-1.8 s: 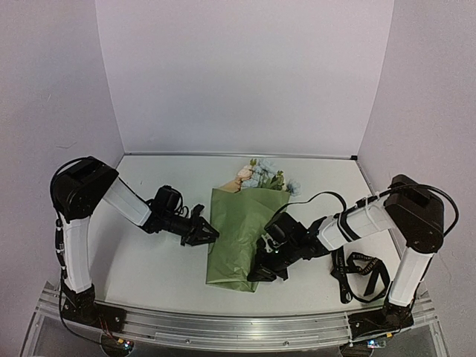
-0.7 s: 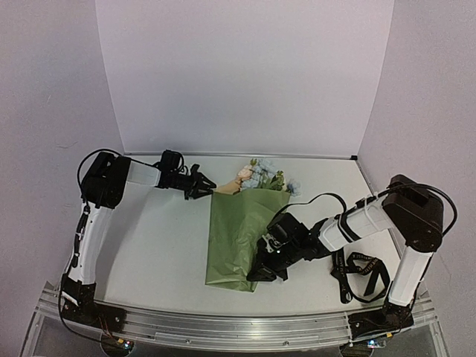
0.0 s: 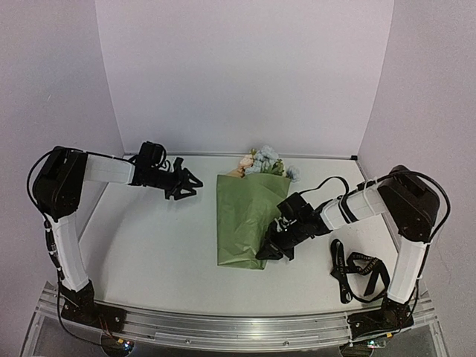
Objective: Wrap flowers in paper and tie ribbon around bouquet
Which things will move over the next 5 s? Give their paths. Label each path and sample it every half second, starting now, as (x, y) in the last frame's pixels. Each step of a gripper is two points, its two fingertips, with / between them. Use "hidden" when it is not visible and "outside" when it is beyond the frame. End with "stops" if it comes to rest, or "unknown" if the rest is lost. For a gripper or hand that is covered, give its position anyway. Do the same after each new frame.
black printed ribbon: (358, 273) (358, 273) (358, 273) (358, 273) (358, 273) (356, 271) (347, 271) (329, 273) (324, 274) (319, 274) (300, 275)
left gripper: (203, 184)/(196, 193) (200, 195)/(193, 204) (208, 199)/(202, 207) (230, 208)/(222, 214) (236, 212)/(228, 218) (239, 209)/(231, 213) (244, 209)/(236, 213) (249, 215)/(247, 223) (244, 210)/(249, 229) (250, 211)/(250, 228) (232, 206)/(230, 212)
right gripper: (255, 256)/(259, 260) (266, 251)/(270, 254) (270, 239)/(275, 243) (287, 245)/(298, 249) (330, 272)/(345, 274) (323, 258)/(332, 261) (297, 237)/(301, 242) (254, 216)/(258, 223) (250, 217)/(254, 223) (251, 220)/(256, 227) (263, 236)/(280, 242)

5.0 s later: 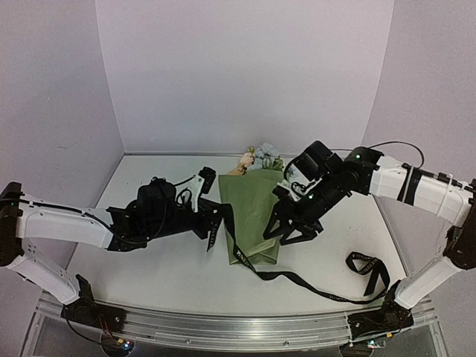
black printed ribbon: (299, 275) (262, 271) (238, 271) (238, 271) (238, 271) (237, 270) (237, 271) (237, 270) (248, 268) stops
left gripper: (231, 206)/(229, 210) (149, 206)/(147, 210) (113, 215)/(111, 219) (113, 214)/(111, 219) (112, 213)/(110, 217) (107, 212)/(105, 216) (106, 212)/(104, 216) (106, 212)/(104, 216) (98, 215)/(96, 219) (100, 217)/(95, 219) (102, 210)/(94, 213)
right gripper: (264, 237)/(281, 243) (338, 260)/(358, 266) (350, 263)/(370, 271) (338, 265)/(352, 271) (342, 271)/(354, 280) (358, 263)/(367, 267) (351, 276)/(363, 283) (360, 262)/(368, 266) (388, 236)/(394, 238) (389, 234)/(405, 233) (376, 235)/(398, 236)

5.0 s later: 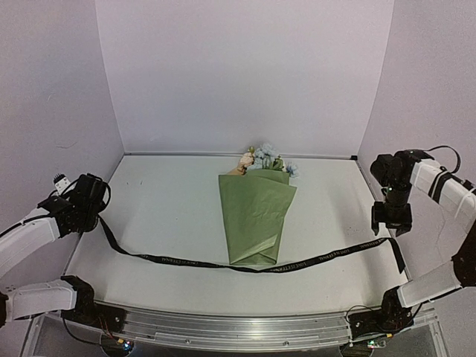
flower bouquet in green paper: (256, 206) (256, 206) (256, 206) (256, 206) (254, 204) (253, 202) (249, 200) (246, 209) (243, 223) stops
left gripper: (103, 209)/(94, 213) (156, 207)/(151, 210) (197, 218)/(194, 222) (214, 224)/(211, 227) (225, 227)/(222, 230) (221, 228)/(219, 231) (209, 228)/(207, 231) (203, 234)/(200, 237) (196, 228)/(193, 232) (144, 221)/(134, 232) (110, 231)/(92, 248)
right gripper: (376, 235)/(397, 236) (320, 240)/(340, 242) (274, 239)/(295, 244) (264, 239)/(284, 245) (267, 241)/(276, 245) (265, 237)/(269, 240) (259, 231)/(262, 233) (256, 239)/(259, 241) (251, 257)/(256, 261) (262, 258)/(276, 269) (285, 260)/(304, 270)

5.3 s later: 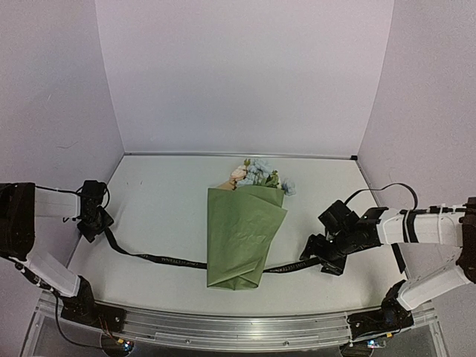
black printed ribbon: (250, 266) (250, 266) (250, 266) (250, 265) (249, 264) (248, 257) (247, 249) (246, 240) (246, 238) (247, 234) (249, 230)
left gripper: (108, 227)/(91, 242) (110, 224)/(95, 236) (110, 222)/(98, 231) (109, 219)/(98, 227) (107, 217)/(99, 224) (107, 202)/(99, 210) (108, 196)/(100, 204) (108, 191)/(100, 199) (111, 190)/(102, 199) (113, 189)/(105, 198) (121, 182)/(114, 189)
right gripper: (300, 260)/(321, 271) (319, 255)/(337, 266) (329, 251)/(344, 262) (329, 249)/(341, 257) (330, 247)/(337, 253) (331, 243)/(337, 248) (330, 231)/(335, 235) (327, 218)/(332, 222) (331, 217)/(335, 221) (337, 215)/(342, 218) (336, 212)/(341, 215)

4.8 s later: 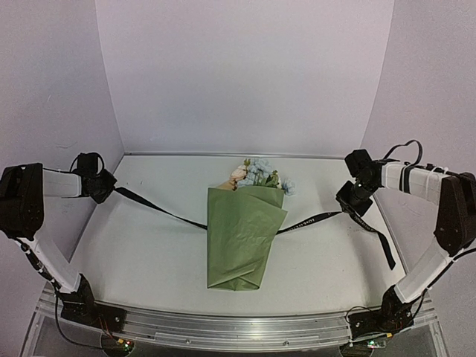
black printed ribbon: (247, 230) (253, 231) (276, 236) (282, 236) (280, 232) (281, 232) (282, 233) (283, 233) (280, 234) (271, 236) (272, 234)
left gripper: (115, 188)/(106, 197) (137, 177)/(133, 181) (261, 218)/(258, 224) (282, 236)/(278, 239) (292, 236)/(288, 239) (295, 235)/(291, 239) (301, 237)/(297, 242) (308, 239)/(303, 244) (269, 192)/(264, 196) (218, 205)/(215, 209) (214, 209)/(211, 213)
right gripper: (342, 210)/(347, 213) (328, 215)/(332, 219) (323, 222)/(327, 226) (315, 213)/(319, 217) (308, 201)/(313, 203) (308, 200)/(312, 203) (307, 201)/(311, 204) (306, 203)/(310, 206) (297, 197)/(302, 200) (268, 236)/(274, 241) (281, 192)/(285, 197)

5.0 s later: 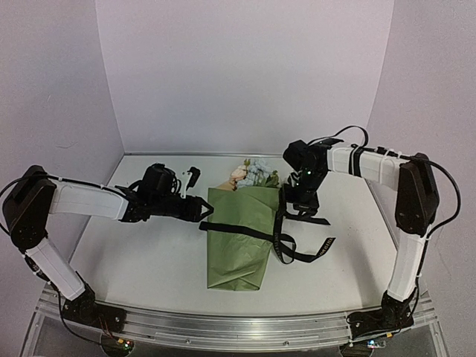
black printed ribbon: (272, 234) (271, 235) (272, 236) (273, 236) (268, 233) (264, 230) (258, 228) (256, 230) (258, 232) stops
left gripper: (214, 209)/(211, 213) (213, 213)/(210, 216) (214, 215)/(209, 221) (214, 219)/(208, 228) (214, 224)/(209, 232) (214, 227)/(211, 234) (216, 226)/(213, 232) (218, 221)/(213, 229) (223, 224)/(218, 231) stops
right gripper: (282, 189)/(286, 194) (274, 210)/(281, 213) (281, 212)/(287, 215) (284, 210)/(289, 213) (268, 194)/(272, 197) (249, 181)/(253, 185) (226, 178)/(229, 183) (217, 189)/(220, 193) (230, 199)/(234, 204) (234, 198)/(237, 204) (234, 202)/(237, 207)

